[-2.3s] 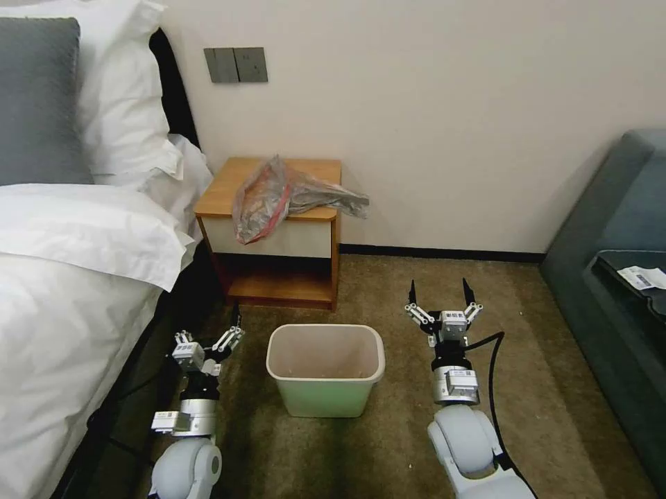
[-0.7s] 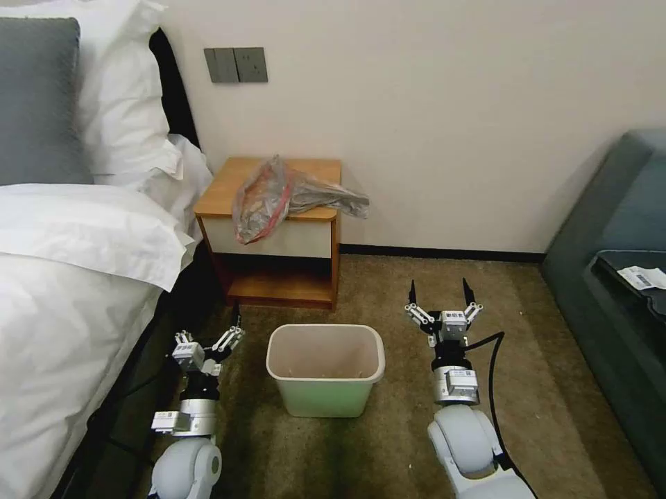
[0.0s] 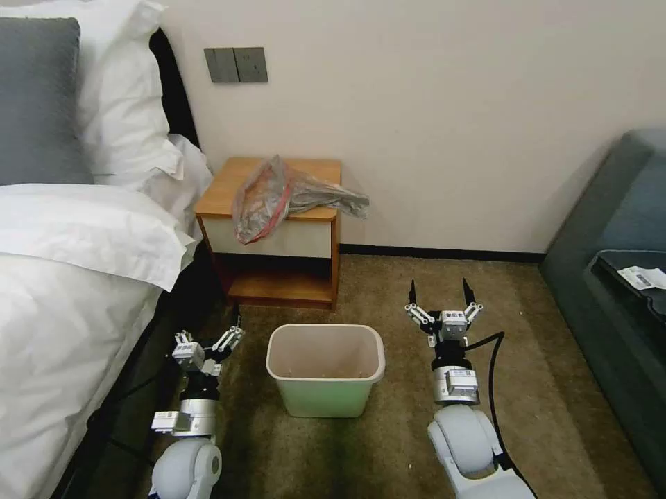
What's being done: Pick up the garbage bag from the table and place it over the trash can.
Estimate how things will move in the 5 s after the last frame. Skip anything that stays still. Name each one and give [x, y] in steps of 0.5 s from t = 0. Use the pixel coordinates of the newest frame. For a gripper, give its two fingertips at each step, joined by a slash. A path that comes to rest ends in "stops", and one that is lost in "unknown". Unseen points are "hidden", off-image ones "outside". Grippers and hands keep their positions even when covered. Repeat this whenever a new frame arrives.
robot's left gripper: [194, 306]/[235, 301] [194, 306]/[235, 301] [194, 306]/[235, 301] [194, 306]/[235, 301] [158, 307]/[206, 301] [164, 295]/[210, 292] [171, 288]/[218, 289] [168, 284]/[215, 284] [171, 280]/[217, 279] [180, 287]/[225, 286] [177, 292]/[222, 291]
robot's right gripper: [464, 282]/[415, 283] [464, 282]/[415, 283] [464, 282]/[415, 283] [464, 282]/[415, 283] [467, 290]/[417, 291] [477, 314]/[427, 318] [478, 317]/[428, 324] [430, 267]/[387, 281] [430, 206]/[391, 232] [373, 191]/[359, 229] [354, 178]/[347, 216]

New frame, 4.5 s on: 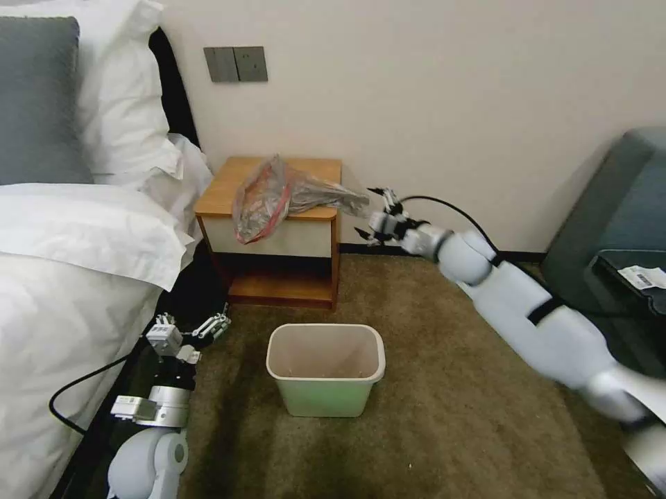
gray garbage bag with red drawstring: [289, 200] [289, 200] [289, 200] [289, 200] [289, 199] [286, 199] [285, 203] [287, 222] [289, 242] [268, 262] [242, 282]
robot's left gripper: [180, 287]/[225, 286] [177, 292]/[222, 291] [177, 295]/[222, 294] [179, 299]/[224, 298] [180, 300]/[225, 299] [181, 299]/[225, 298] [182, 300]/[226, 298] [187, 302]/[230, 300] [196, 306]/[238, 304] [200, 311]/[242, 309] [201, 310]/[241, 308]
robot's right gripper: [373, 191]/[359, 229] [354, 178]/[347, 216] [358, 182]/[350, 217] [349, 183]/[342, 218] [349, 187]/[344, 209] [347, 195]/[347, 199] [345, 189]/[345, 189] [336, 183]/[336, 183] [292, 191]/[292, 192] [251, 185]/[251, 185] [236, 211]/[235, 211]

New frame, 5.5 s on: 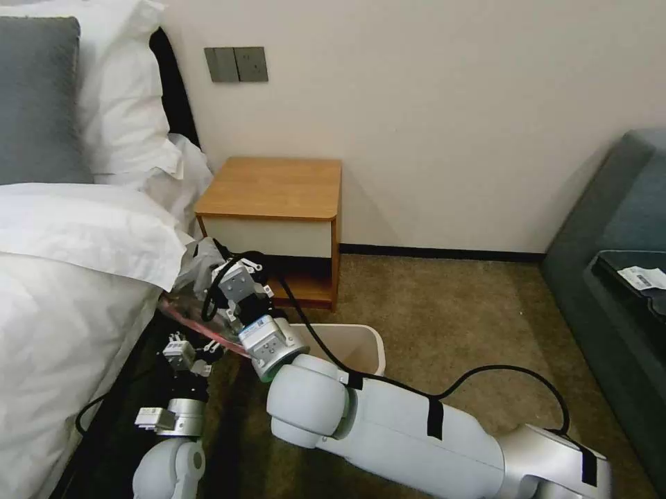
gray garbage bag with red drawstring: [215, 302] [234, 313] [252, 323] [268, 333] [276, 344] [279, 349] [279, 352] [278, 351] [274, 350] stops
robot's left gripper: [190, 308]/[231, 304] [171, 290]/[213, 283] [182, 288]/[224, 284] [196, 293]/[237, 291] [200, 300]/[240, 300] [203, 304]/[244, 306] [209, 308]/[249, 311] [208, 305]/[248, 309] [202, 305]/[242, 309] [204, 301]/[244, 306] [211, 305]/[251, 311]
robot's right gripper: [213, 240]/[212, 241] [264, 243]/[264, 243] [321, 269]/[320, 269] [345, 308]/[345, 309] [352, 329]/[352, 329] [354, 337]/[354, 337] [351, 329]/[347, 349] [353, 320]/[345, 363] [341, 323]/[330, 367] [328, 313]/[309, 358] [338, 292]/[306, 327]

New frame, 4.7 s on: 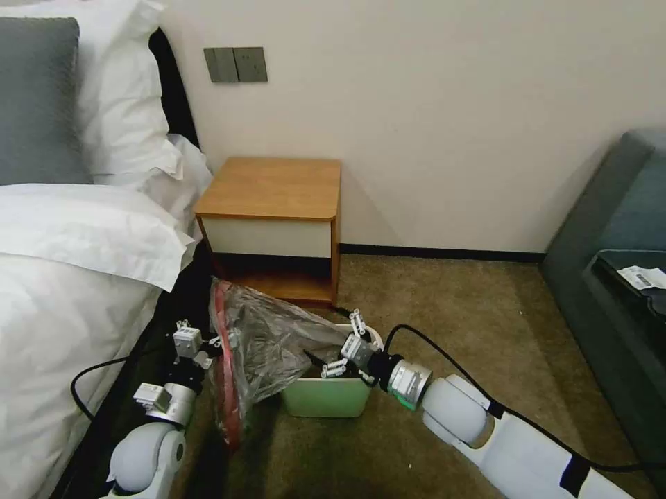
gray garbage bag with red drawstring: [268, 348] [272, 349] [276, 349] [280, 351] [283, 358] [283, 357] [283, 356] [283, 355] [285, 353] [289, 352] [293, 353]
robot's left gripper: [202, 300]/[243, 305] [218, 308]/[257, 314] [240, 317]/[278, 322] [245, 336]/[282, 333] [251, 345]/[287, 340] [245, 345]/[281, 337] [244, 357]/[279, 347] [241, 361]/[275, 350] [256, 362]/[284, 354] [259, 363]/[280, 357] [275, 371]/[281, 370]
robot's right gripper: [329, 310]/[307, 353] [340, 284]/[306, 317] [332, 282]/[297, 315] [331, 284]/[297, 317] [333, 283]/[299, 318] [336, 284]/[302, 318] [338, 285]/[304, 318] [337, 288]/[304, 321] [341, 287]/[307, 321] stops

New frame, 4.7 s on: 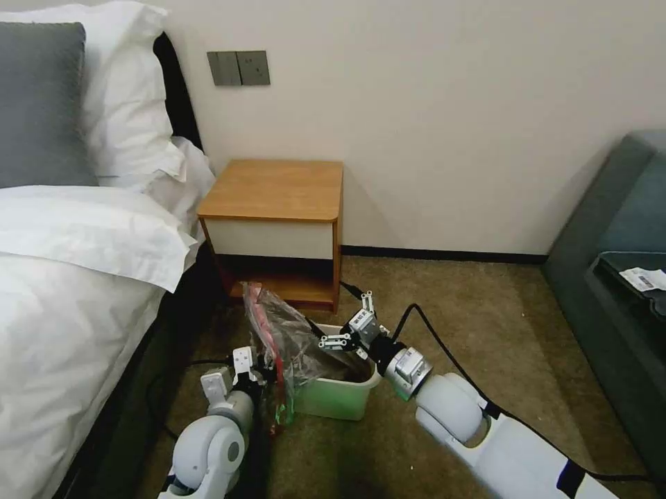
gray garbage bag with red drawstring: [291, 352] [293, 354] [288, 355] [270, 355] [262, 350] [256, 340] [253, 335] stops
light green trash can: [326, 370] [324, 374] [319, 371] [307, 356] [300, 348] [291, 344] [286, 342] [284, 342] [281, 342] [273, 336] [266, 331]
robot's left gripper: [269, 366]/[284, 363] [276, 372]/[278, 371] [269, 373]/[272, 373] [252, 366]/[255, 365] [248, 354]/[250, 354] [243, 339]/[245, 339] [238, 334]/[240, 334] [237, 334]/[238, 334] [234, 333]/[236, 333] [223, 334]/[224, 334] [211, 334]/[213, 334]
robot's right gripper: [342, 284]/[308, 319] [342, 283]/[308, 318] [341, 283]/[306, 318] [319, 284]/[282, 319] [296, 281]/[258, 317] [253, 285]/[212, 320] [240, 299]/[205, 325] [240, 306]/[228, 315] [236, 308]/[236, 308] [257, 298]/[257, 298] [285, 297]/[285, 297]

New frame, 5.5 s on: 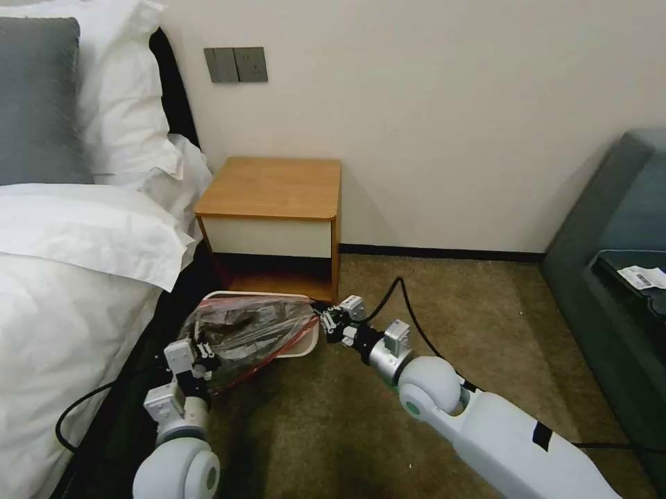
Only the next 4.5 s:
gray garbage bag with red drawstring: [248, 337] [260, 333] [270, 331] [277, 330] [275, 324] [275, 308] [273, 307] [270, 310] [267, 313] [266, 296]
light green trash can: [258, 325] [261, 324] [268, 324] [283, 331] [300, 342] [288, 322] [279, 316] [273, 315] [267, 315] [260, 297]
robot's left gripper: [199, 328]/[201, 328] [200, 325]/[201, 324] [207, 322]/[208, 321] [221, 329]/[223, 329] [242, 332]/[244, 332] [236, 312]/[238, 312] [194, 295]/[196, 295] [193, 306]/[195, 305] [201, 312]/[202, 311] [197, 303]/[198, 302]
robot's right gripper: [310, 300]/[310, 300] [336, 293]/[336, 293] [349, 289]/[349, 289] [339, 274]/[339, 274] [317, 255]/[317, 255] [335, 254]/[335, 254] [344, 277]/[344, 277] [331, 298]/[331, 298] [334, 312]/[334, 313] [359, 286]/[351, 293]

